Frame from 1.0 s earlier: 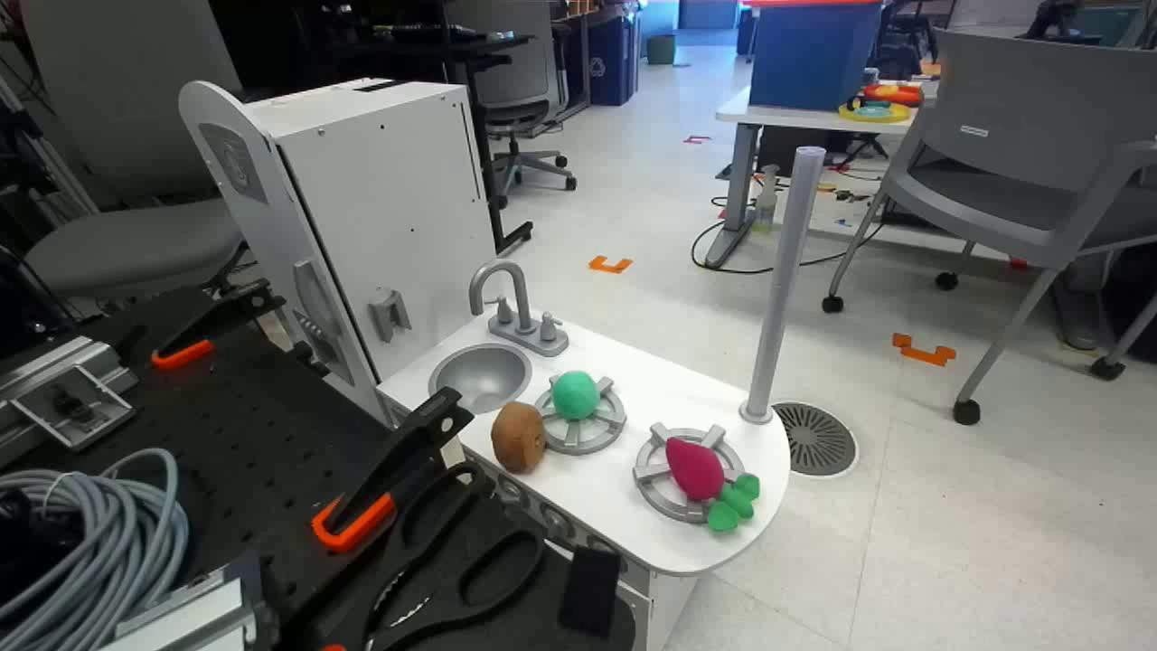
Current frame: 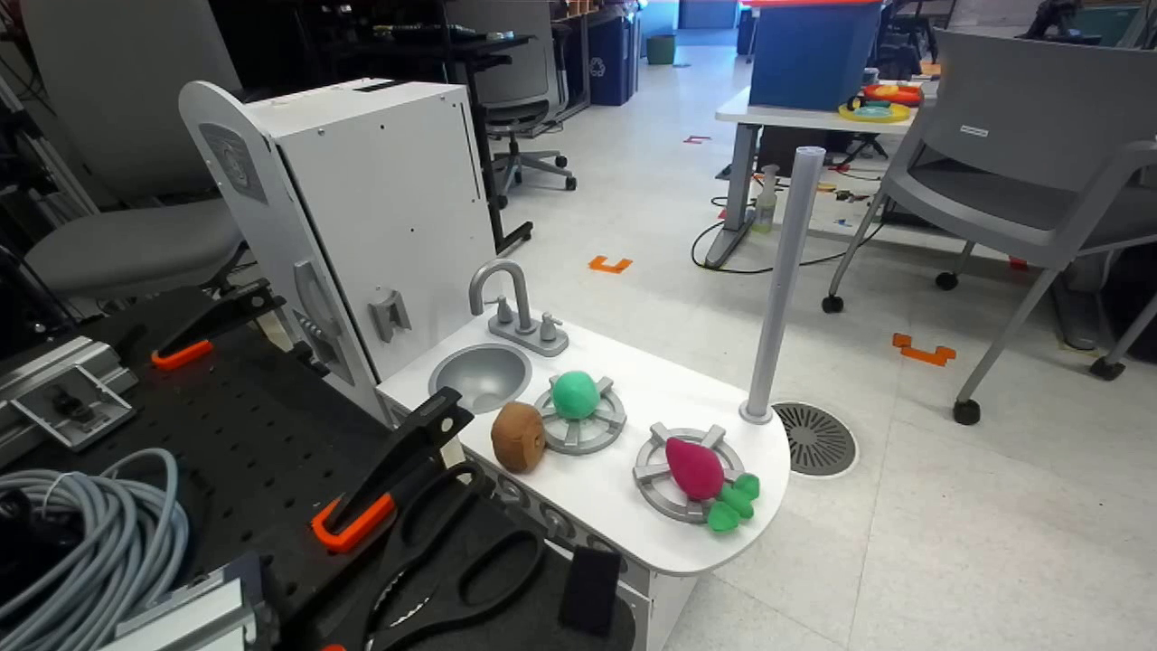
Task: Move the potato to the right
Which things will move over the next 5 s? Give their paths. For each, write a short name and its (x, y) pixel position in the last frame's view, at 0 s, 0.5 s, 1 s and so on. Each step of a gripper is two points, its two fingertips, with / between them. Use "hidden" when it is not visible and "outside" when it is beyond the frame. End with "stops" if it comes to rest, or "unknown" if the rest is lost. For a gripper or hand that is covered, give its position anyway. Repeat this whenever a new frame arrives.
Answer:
brown toy potato: (519, 438) (519, 438) (519, 438) (519, 438) (519, 438) (519, 438) (519, 438) (518, 438) (513, 433) (508, 419) (545, 428)
gripper: outside outside outside (493, 179)/(443, 155) (541, 292)/(486, 265) (516, 356)/(462, 328) (527, 418)/(474, 389) (538, 442)/(493, 419) (523, 441)/(506, 430) (511, 420)/(502, 412) (577, 411)/(568, 400)

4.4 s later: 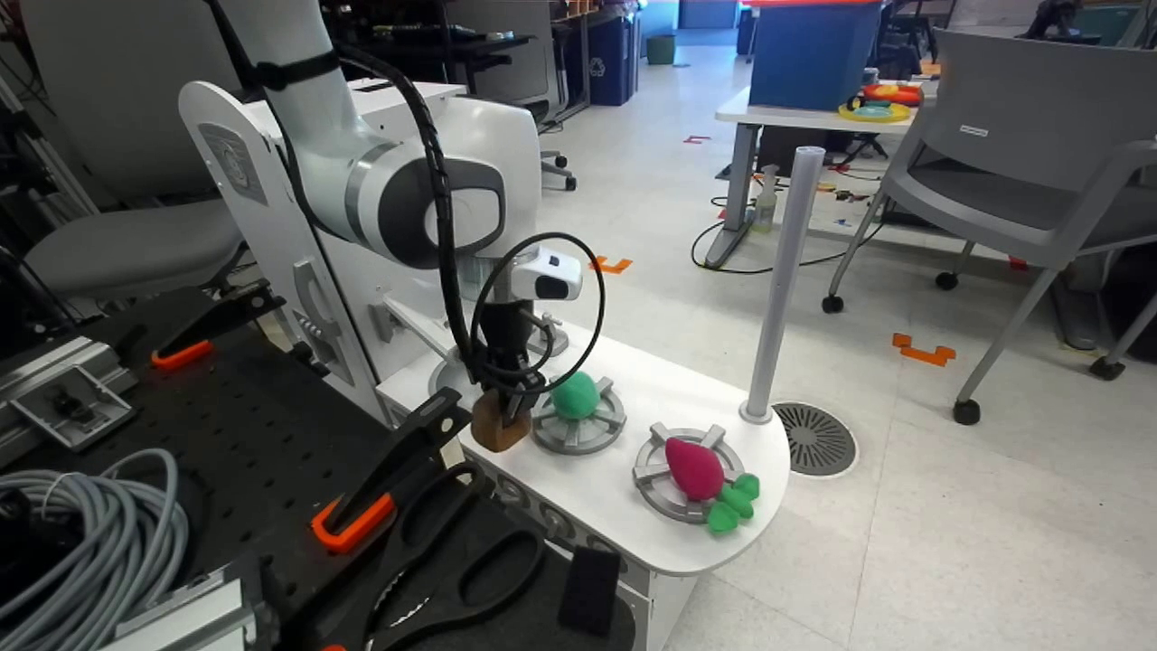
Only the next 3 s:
brown toy potato: (501, 418) (537, 426) (574, 434) (599, 444) (600, 458) stops
gripper: (507, 426)/(497, 418) (561, 407)/(552, 397) (618, 431)/(610, 420) (601, 461)/(594, 451) (608, 470)/(598, 454) (598, 472)/(576, 436) (554, 459)/(533, 421)

